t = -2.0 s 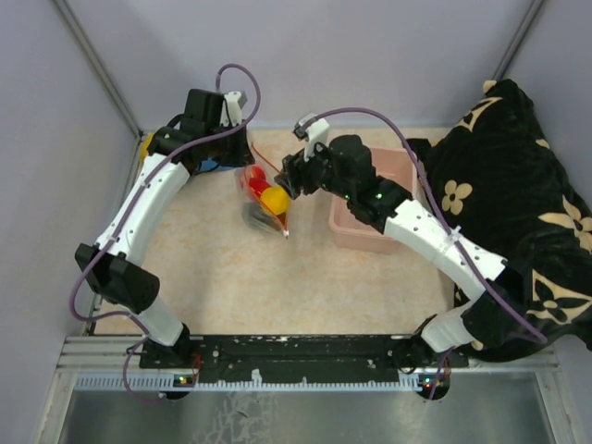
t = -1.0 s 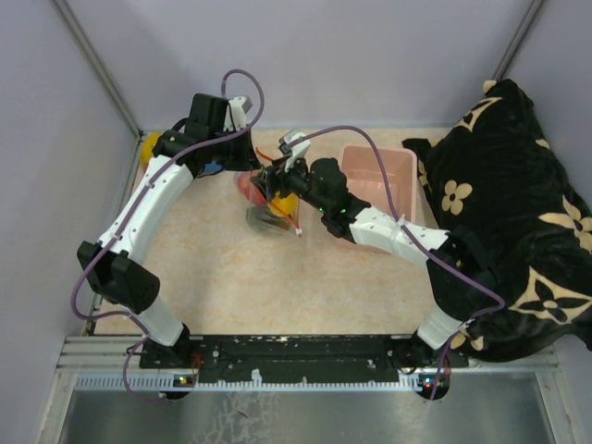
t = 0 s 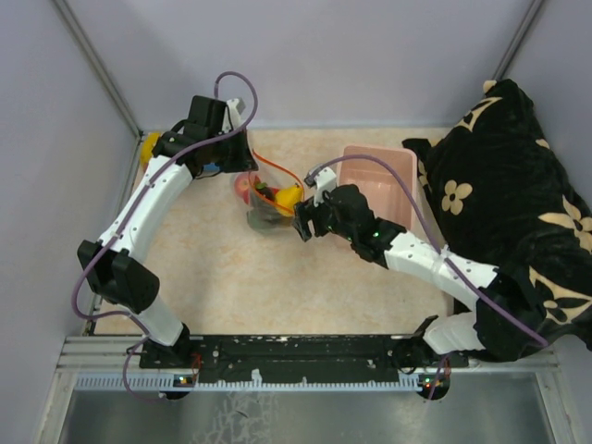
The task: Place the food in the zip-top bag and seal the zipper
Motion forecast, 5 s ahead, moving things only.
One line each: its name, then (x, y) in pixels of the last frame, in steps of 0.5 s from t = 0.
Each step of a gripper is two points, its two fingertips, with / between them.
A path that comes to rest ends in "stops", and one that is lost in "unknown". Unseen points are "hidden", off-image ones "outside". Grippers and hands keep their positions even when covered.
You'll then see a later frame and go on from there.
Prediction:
dark purple toy mangosteen: (265, 191) (263, 189) (261, 183) (256, 175) (255, 177) (254, 181) (253, 184) (253, 184) (253, 183) (252, 189) (252, 196)
yellow toy pear: (289, 198) (289, 194) (283, 180) (271, 178) (266, 183) (263, 190) (260, 196) (260, 195) (260, 194) (260, 200) (260, 205)
robot's left gripper: (258, 168)/(258, 168) (255, 167)/(255, 167) (245, 172)/(245, 172) (246, 169)/(246, 169) (241, 172)/(241, 172) (242, 174)/(242, 174) (243, 173)/(243, 173) (244, 171)/(244, 171) (243, 171)/(243, 171) (242, 171)/(242, 171) (230, 155)/(242, 154)
robot's right gripper: (292, 221)/(312, 208) (301, 222)/(302, 221) (298, 190)/(299, 189) (304, 195)/(305, 194) (305, 202)/(306, 200) (302, 216)/(313, 204) (299, 221)/(306, 211) (291, 228)/(299, 216) (298, 217)/(301, 214) (300, 213)/(300, 213) (305, 205)/(305, 205)

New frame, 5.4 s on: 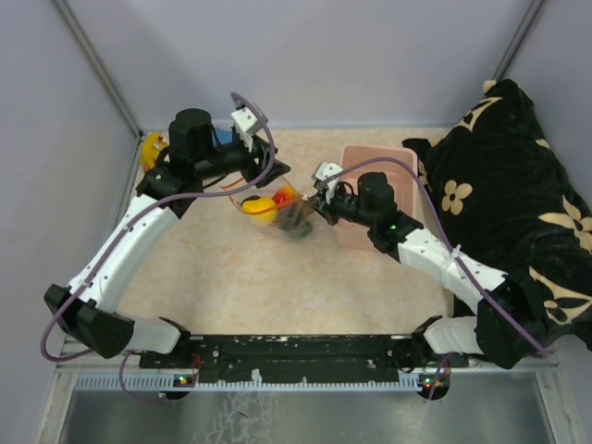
clear zip-top bag with orange zipper: (272, 207) (275, 208) (277, 209) (277, 209) (278, 209) (278, 209) (278, 209) (279, 209) (280, 210) (281, 211) (284, 212)
yellow toy pear: (260, 210) (260, 211) (261, 213) (259, 215) (263, 215) (263, 215) (263, 215) (262, 215) (261, 216) (266, 218) (270, 218)
robot's left gripper: (276, 151)/(288, 166) (295, 174)/(298, 198) (304, 194)/(303, 210) (302, 196)/(302, 209) (301, 201)/(301, 201) (301, 202)/(301, 202) (301, 203)/(301, 203) (303, 198)/(303, 208) (310, 199)/(310, 208) (310, 202)/(310, 203) (303, 201)/(304, 202)

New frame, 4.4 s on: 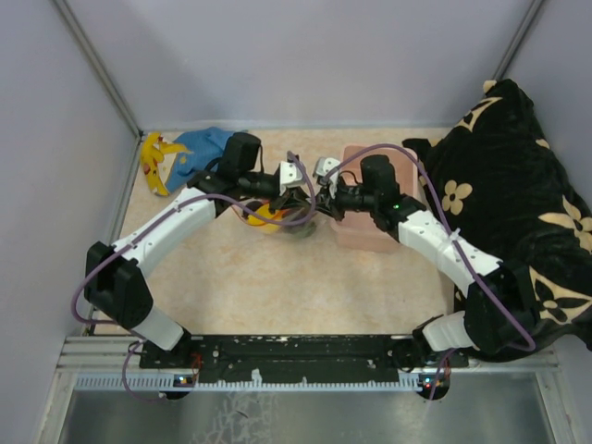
clear zip-top bag with orange zipper: (280, 211) (284, 212) (284, 213) (287, 211) (290, 209) (290, 209) (283, 222) (283, 223) (289, 220) (295, 217) (298, 215)
dark purple toy mangosteen: (254, 206) (257, 208) (255, 208) hidden hidden (262, 218) (257, 228) (257, 229) (264, 227) (271, 224) (274, 221)
yellow toy pear: (265, 217) (270, 218) (269, 218) (274, 215) (278, 212) (277, 209) (275, 217) (276, 218) (283, 214) (290, 210) (292, 207)
robot's left gripper: (310, 203)/(310, 204) (304, 200)/(304, 201) (303, 203)/(303, 204) (303, 202)/(303, 203) (294, 198)/(295, 199) (283, 197)/(284, 198) (288, 201)/(288, 201) (289, 203)/(289, 203) (278, 200)/(279, 201) (265, 199)/(265, 200) (256, 199)/(257, 199)
robot's right gripper: (308, 204)/(308, 204) (314, 202)/(314, 202) (307, 200)/(310, 191) (308, 200)/(308, 200) (324, 189)/(324, 189) (327, 190)/(329, 186) (304, 197)/(307, 183) (303, 200)/(303, 200) (317, 193)/(317, 193) (332, 189)/(332, 189) (330, 188)/(330, 188)

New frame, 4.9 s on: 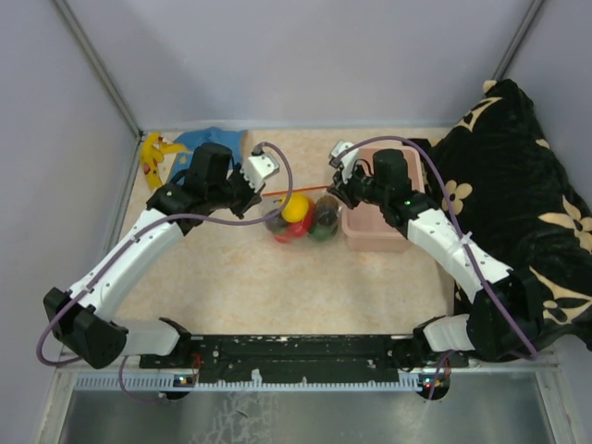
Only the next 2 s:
clear zip-top bag with orange zipper: (300, 215) (287, 215) (279, 217) (284, 236) (279, 279)
dark purple toy mangosteen: (276, 221) (262, 221) (253, 223) (252, 243) (253, 279)
yellow toy pear: (294, 207) (278, 206) (269, 210) (275, 247) (267, 300)
robot's left gripper: (257, 198)/(258, 198) (247, 206)/(248, 206) (232, 208)/(233, 208) (221, 205)/(231, 206) (193, 218)/(221, 221)
robot's right gripper: (330, 188)/(330, 187) (323, 188)/(328, 182) (338, 167)/(360, 156) (372, 175)/(402, 169) (403, 204)/(435, 204)

